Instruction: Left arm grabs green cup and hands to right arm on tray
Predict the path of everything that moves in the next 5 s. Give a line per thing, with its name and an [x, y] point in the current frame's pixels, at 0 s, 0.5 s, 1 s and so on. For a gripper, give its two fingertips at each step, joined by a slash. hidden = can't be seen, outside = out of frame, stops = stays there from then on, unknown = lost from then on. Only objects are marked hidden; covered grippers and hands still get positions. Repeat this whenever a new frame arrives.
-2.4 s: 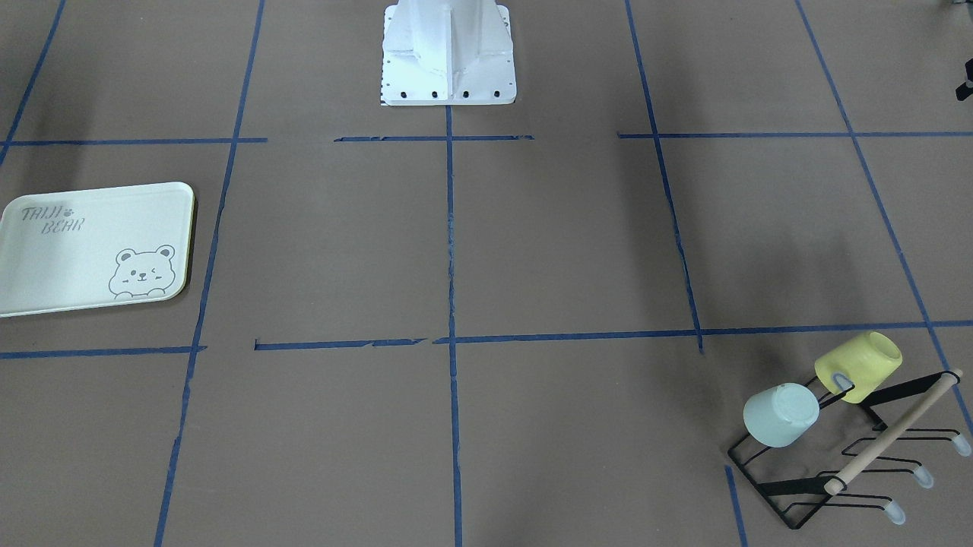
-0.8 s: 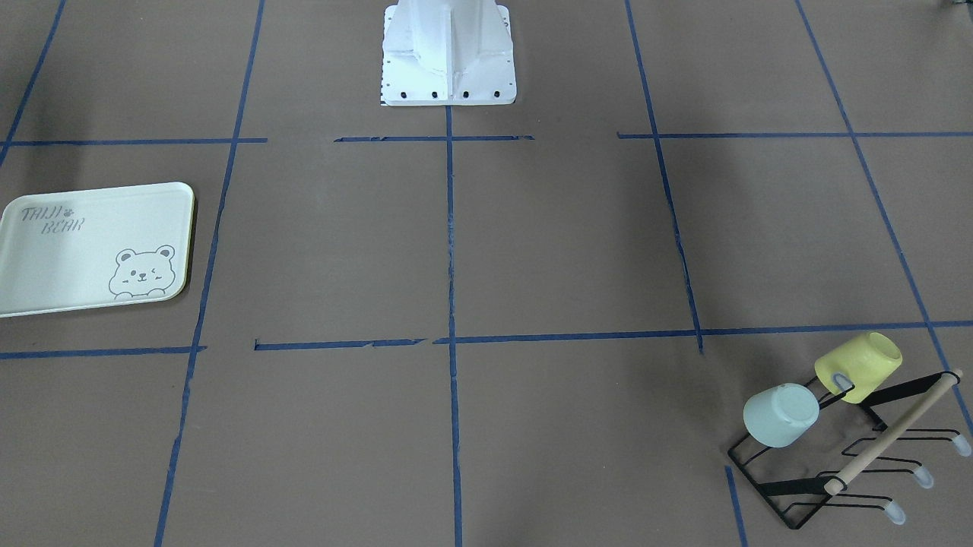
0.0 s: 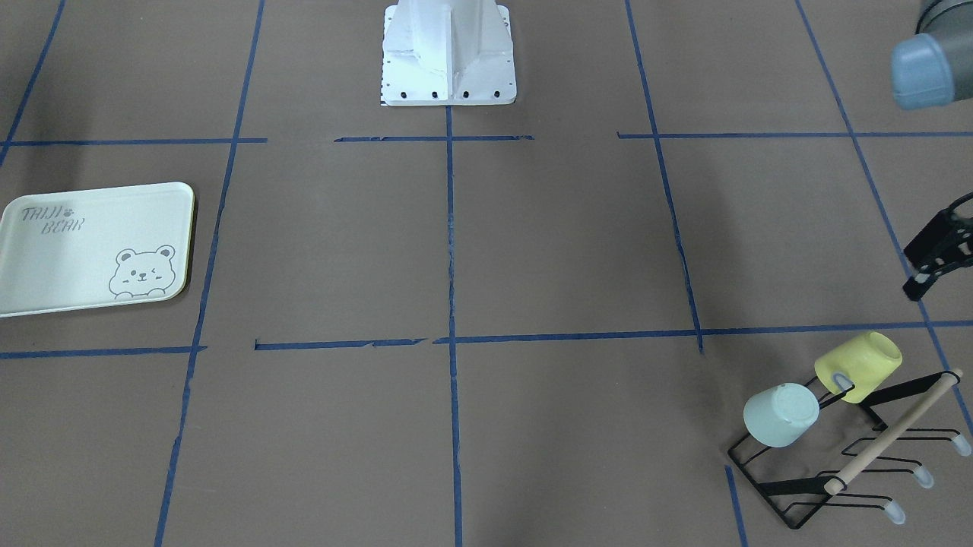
pale green cup: [781, 415] [781, 415] [781, 415] [781, 415] [780, 416] [781, 417] [786, 417] [802, 394] [787, 350] [711, 310] [635, 270]
robot's left gripper: outside/[916, 290] [874, 366]/[799, 378] [848, 413]/[779, 426] [828, 417]/[762, 430] [819, 415]/[754, 427] [809, 420]/[761, 428] [815, 421]/[767, 429] [840, 406]/[789, 413] [855, 351]/[803, 358] [788, 327]/[751, 335] [673, 282]/[646, 283]
robot's right gripper: outside outside outside outside outside outside outside outside outside outside [14, 185]/outside

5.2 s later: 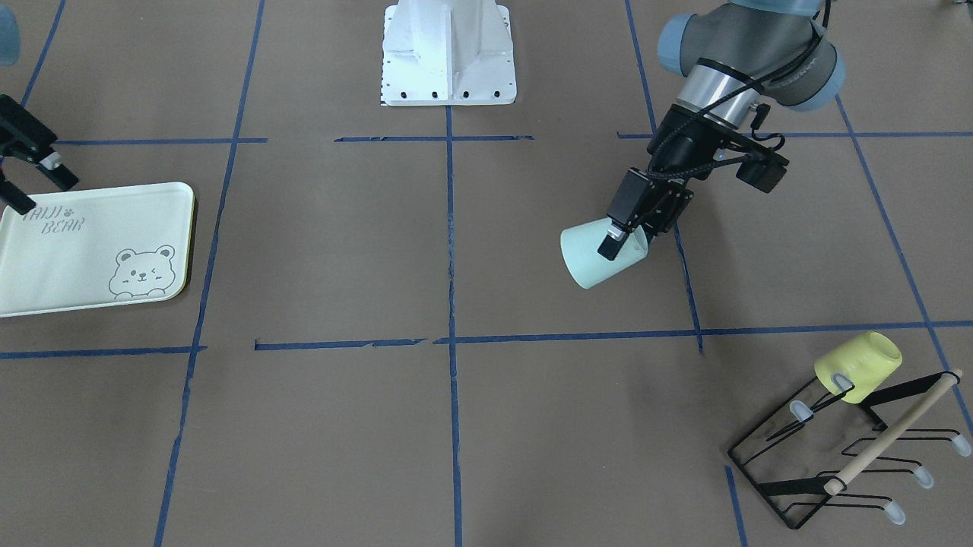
pale green cup: [602, 252] [525, 182] [493, 136] [469, 100] [465, 99] [462, 98] stops
robot's left gripper: [629, 256]/[607, 254] [545, 196]/[532, 187] [493, 136]/[486, 121] [480, 126]/[473, 108] [474, 122]/[467, 104] stops
robot's right gripper: [72, 186]/[32, 208] [194, 148]/[174, 185] [306, 103]/[294, 150] [384, 60]/[372, 112] [411, 39]/[401, 93] [426, 43]/[417, 97] [441, 52]/[430, 104] [447, 50]/[438, 103] [452, 58]/[442, 106] [459, 69]/[452, 98] [460, 73]/[455, 94]

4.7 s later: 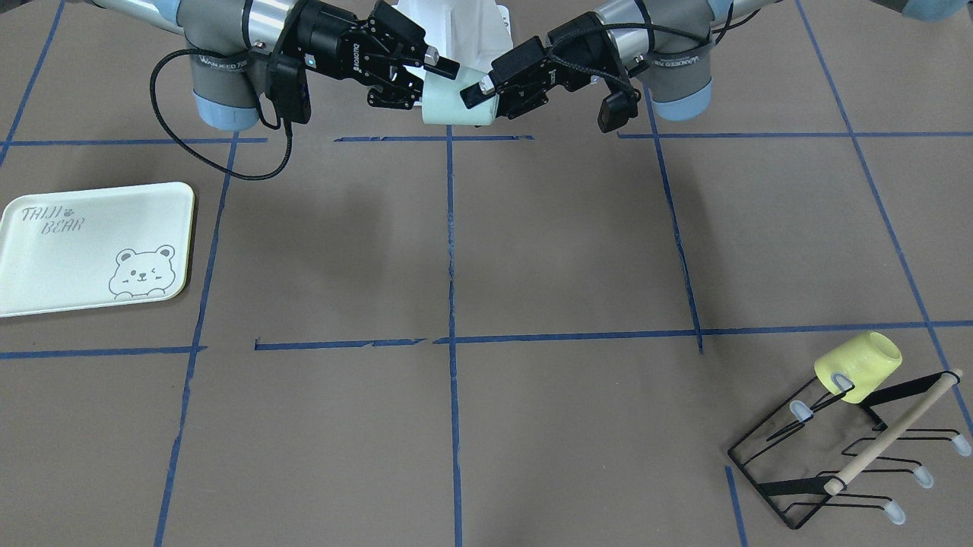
pale green cup: [459, 94] [458, 94] [457, 93] [448, 108] [430, 141] [411, 174] [362, 201] [258, 220] [118, 224] [8, 222] [30, 229]
robot's left gripper: [472, 117]/[465, 99] [472, 117]/[465, 98] [470, 115]/[462, 97] [475, 122]/[464, 96] [490, 158]/[474, 137] [548, 225]/[521, 218] [644, 256]/[598, 259] [800, 231]/[733, 228] [971, 183]/[899, 176] outside/[970, 128] outside/[970, 105]
robot's right gripper: [459, 72]/[454, 96] [461, 74]/[456, 93] [461, 79]/[459, 87] [460, 84]/[460, 86] [460, 83]/[460, 84] [446, 131]/[445, 132] [377, 202]/[375, 203] [205, 218]/[203, 218] [45, 214]/[42, 214] [5, 209]/[3, 209] [27, 221]/[25, 221]

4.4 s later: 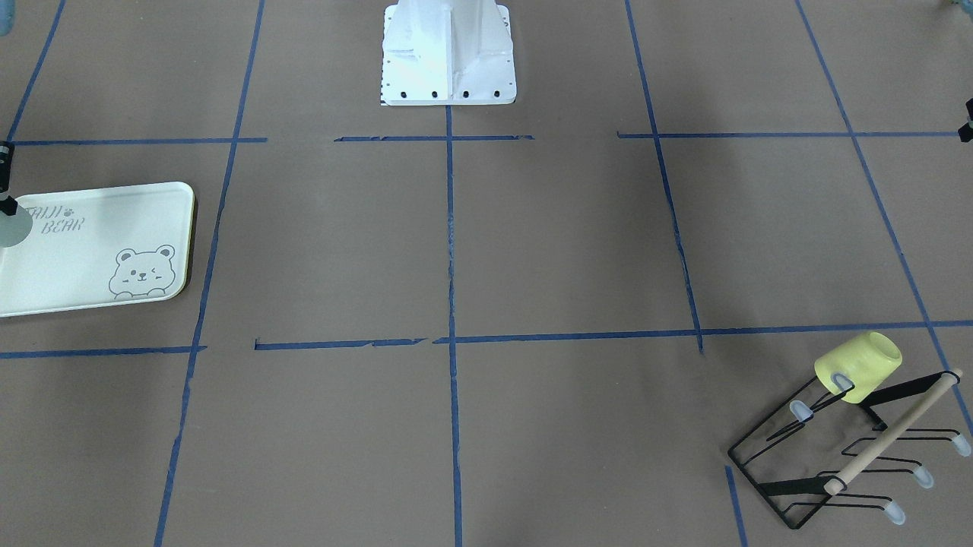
pale green cup: [2, 220] [24, 227] [47, 233] [65, 239] [78, 243] stops
robot's left gripper: outside/[963, 138] outside/[970, 106] outside/[971, 106] stops
robot's right gripper: [11, 208]/[8, 209] [12, 216]/[9, 217] [76, 232]/[74, 232] [93, 239]/[89, 239] [119, 230]/[75, 233] [40, 198]/outside outside outside stops

